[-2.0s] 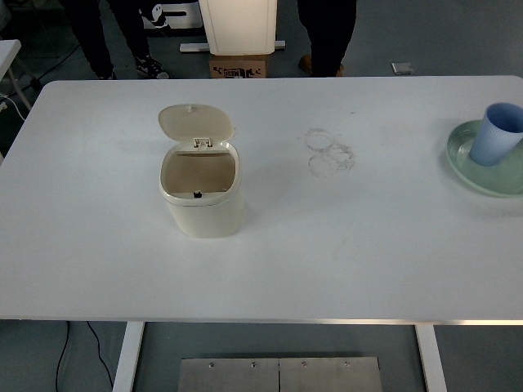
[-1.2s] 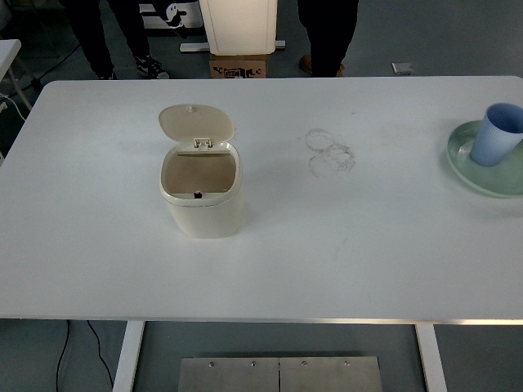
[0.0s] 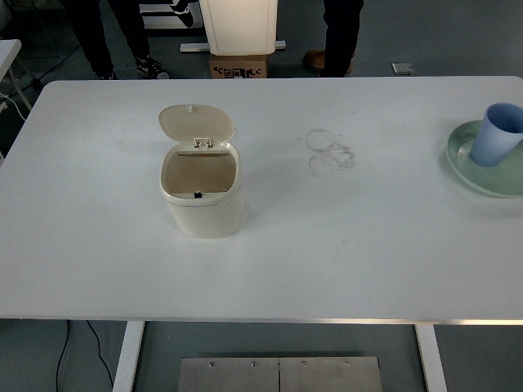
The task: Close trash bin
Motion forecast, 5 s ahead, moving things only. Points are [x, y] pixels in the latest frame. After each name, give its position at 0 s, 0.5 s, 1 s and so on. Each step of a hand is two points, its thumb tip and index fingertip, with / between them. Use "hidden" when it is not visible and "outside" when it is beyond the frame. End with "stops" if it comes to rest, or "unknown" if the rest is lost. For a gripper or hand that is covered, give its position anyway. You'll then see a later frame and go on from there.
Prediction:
black and white robot hand: [190, 25]/[234, 0] [190, 52]/[239, 0] [188, 59]/[240, 4] [190, 75]/[243, 20] [190, 89]/[244, 37] [192, 102]/[247, 51] [196, 118]/[253, 71] [193, 125]/[250, 78] [172, 126]/[229, 79] [162, 137]/[218, 91] [165, 154]/[222, 108]

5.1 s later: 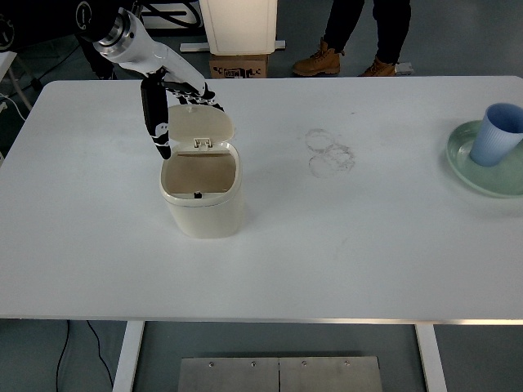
black and white robot hand: [166, 158]/[223, 111] [167, 158]/[226, 114] [173, 167]/[231, 126] [175, 169]/[233, 129] [173, 134]/[234, 90] [163, 109]/[230, 61] [138, 111]/[205, 66] [135, 129]/[202, 87] [133, 139]/[199, 98] [137, 154]/[201, 114] [154, 168]/[218, 132]

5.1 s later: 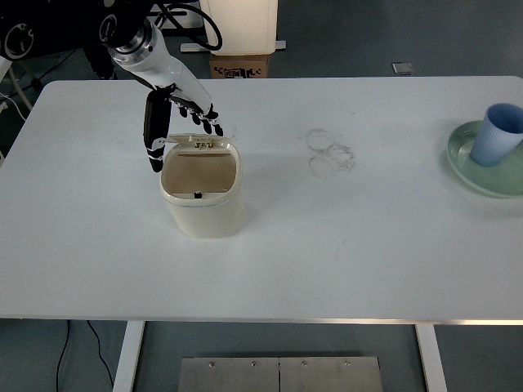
cream lidded trash bin: [202, 185] [202, 179] [201, 178] [200, 179] [196, 180] stops
black and white robot hand: [157, 171]/[221, 135] [155, 155]/[221, 117] [150, 154]/[217, 116] [151, 163]/[216, 127] [150, 173]/[214, 139] [151, 181]/[215, 147] [154, 188]/[217, 156] [160, 195]/[221, 164] [168, 198]/[228, 167] [170, 198]/[229, 168] [166, 192]/[227, 161]

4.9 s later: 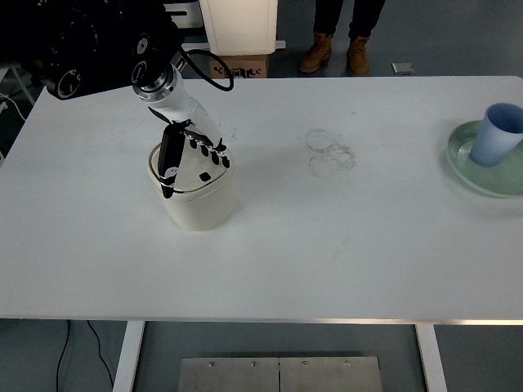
black and white robot hand: [168, 197]/[227, 167] [163, 175]/[224, 141] [157, 144]/[213, 103] [161, 90]/[202, 38] [175, 56]/[206, 0] outside outside outside outside outside outside

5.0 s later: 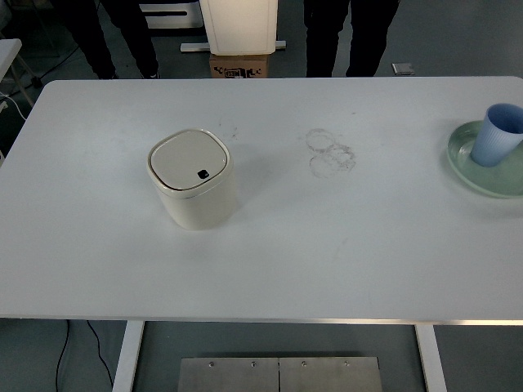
black and white robot hand: outside outside outside outside outside outside outside [111, 4]/[63, 0] [111, 11]/[63, 0] [70, 4]/[20, 0] [64, 1]/[16, 0]

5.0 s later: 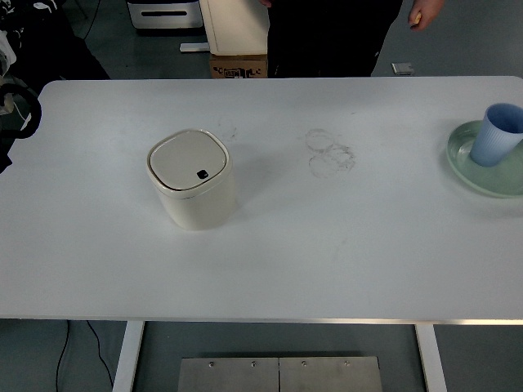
cream lidded trash bin: [192, 178] [195, 178] [214, 179] [255, 181] stops
small orange piece: [417, 18] [412, 31] [406, 22] [419, 45] [412, 60] [374, 47] [327, 24] [348, 29] [355, 30] stops
black and white robot hand: [64, 1]/[16, 0] [72, 4]/[25, 0] [99, 19]/[53, 4] [127, 54]/[86, 31] [146, 89]/[110, 65] [153, 101]/[122, 80] [142, 107]/[114, 93] [145, 103]/[118, 95] [143, 94]/[116, 88] [143, 89]/[116, 83] [146, 86]/[118, 79]
human hand on the left: [276, 0]/[269, 6] [239, 63]/[216, 85] [251, 134]/[211, 168] [303, 95]/[268, 115] [291, 22]/[286, 37] [202, 20]/[199, 26] [197, 13]/[188, 22] [201, 22]/[198, 32] [209, 21]/[207, 29] [218, 20]/[216, 29] [216, 18]/[213, 27]
human hand on the right: [410, 23]/[416, 28] [404, 37]/[411, 41] [399, 29]/[406, 31] [411, 49]/[419, 53] [404, 63]/[412, 68] [368, 51]/[376, 57] [322, 29]/[331, 34] [344, 32]/[353, 37] [351, 34]/[360, 39] stops

